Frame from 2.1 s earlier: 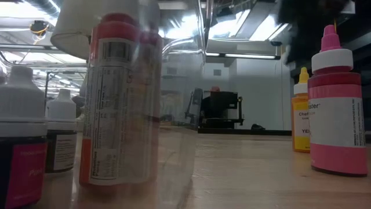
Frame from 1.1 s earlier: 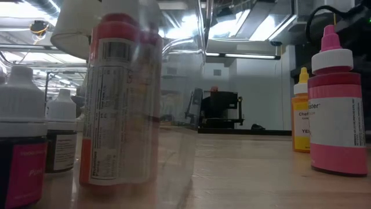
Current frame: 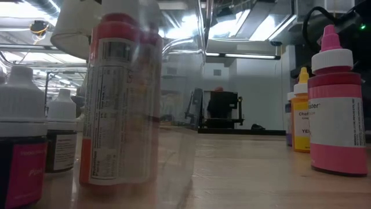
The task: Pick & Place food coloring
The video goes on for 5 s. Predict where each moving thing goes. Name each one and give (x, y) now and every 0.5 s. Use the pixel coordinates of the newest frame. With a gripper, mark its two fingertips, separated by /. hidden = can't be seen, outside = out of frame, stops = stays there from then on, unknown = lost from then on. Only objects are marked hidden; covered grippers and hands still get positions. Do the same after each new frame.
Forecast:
purple food coloring bottle: (294, 118) (290, 117) (265, 78) (240, 38) hidden hidden hidden hidden hidden hidden hidden
robot's left gripper: (126, 19)/(131, 7) (128, 18)/(133, 6) (129, 18)/(134, 6) (132, 18)/(136, 8) (178, 7)/outside (187, 10)/outside (188, 12)/outside (188, 11)/outside (188, 10)/(192, 0) outside outside
robot's right gripper: (300, 142)/(295, 146) (294, 139)/(291, 141) (283, 124)/(280, 126) (247, 70)/(243, 73) (210, 33)/(208, 39) (186, 27)/(184, 33) (185, 25)/(182, 31) (184, 25)/(182, 31) (184, 23)/(181, 32) (210, 2)/(204, 9) outside/(215, 5)

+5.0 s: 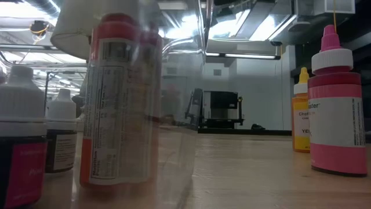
clear plastic bin: (97, 106) (97, 106) (97, 106) (97, 105) (94, 103) (90, 103) (89, 102) (86, 103) (83, 103) (77, 102) (77, 102)
red food coloring bottle: (120, 94) (120, 94) (120, 94) (120, 93) (115, 91) (100, 91) (99, 89) (94, 94) (88, 94) (76, 95) (76, 95)
robot's right gripper: outside/(215, 5) (214, 4)/(212, 11) (210, 5)/(209, 13) outside/(210, 6) outside/(211, 3) outside/(211, 3) outside/(211, 3) outside/(211, 3) outside/(211, 3) outside/(211, 3) (214, 3)/(212, 11)

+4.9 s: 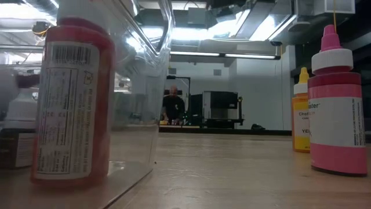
purple food coloring bottle: (6, 86) (4, 119) (3, 138) stops
yellow food coloring bottle: (305, 116) (305, 116) (305, 116) (305, 116) (305, 116) (304, 115) (302, 115) (278, 92) (239, 55) (200, 17) (197, 12)
robot's right gripper: outside/(211, 6) (217, 5)/(214, 13) (255, 20)/(248, 25) (305, 46)/(298, 55) (308, 82)/(297, 95) (305, 99)/(296, 107) (315, 114)/(304, 121) (302, 109)/(296, 115) (232, 10)/(227, 23) outside/(191, 4) (206, 10)/(200, 21)

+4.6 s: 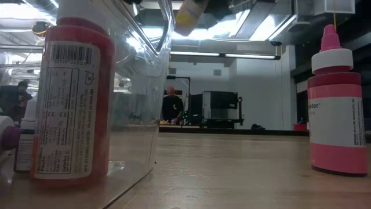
yellow food coloring bottle: (192, 10) (198, 13) (205, 15) (204, 9) (202, 8) (206, 5) (206, 4) (204, 4) (201, 3) (198, 2) hidden
robot's left gripper: (133, 6)/(139, 6) outside outside outside (205, 3)/outside (188, 6)/(194, 0) outside outside (206, 7)/outside (207, 7)/outside outside
robot's right gripper: outside/(191, 11) (209, 12)/(203, 22) (211, 13)/(205, 23) outside/(201, 6) outside/(203, 5) outside/(206, 1) outside/(205, 3) outside/(204, 4) outside outside outside

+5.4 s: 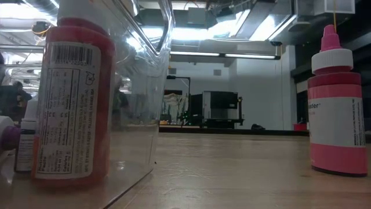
yellow food coloring bottle: hidden hidden hidden hidden hidden hidden (1, 2) (1, 7) (2, 9) (2, 47) (2, 57)
robot's right gripper: outside outside/(219, 0) outside/(219, 1) outside/(220, 0) outside/(222, 3) outside/(225, 6) stops

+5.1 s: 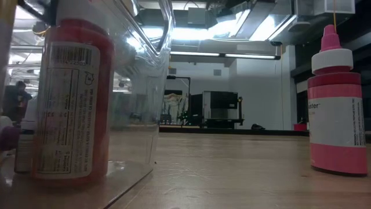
pink food coloring bottle: (336, 111) (336, 111) (336, 111) (336, 111) (336, 111) (308, 112) (287, 112) (288, 112) (293, 110) (286, 111) (284, 111)
robot's right gripper: outside/(227, 8) outside/(225, 5) (310, 21)/(301, 30) outside/(356, 118) outside/(328, 174) (311, 170)/(290, 166) (293, 160)/(285, 159) (298, 161)/(287, 160) (306, 159)/(281, 158) (287, 152)/(270, 152) (284, 149)/(271, 150)

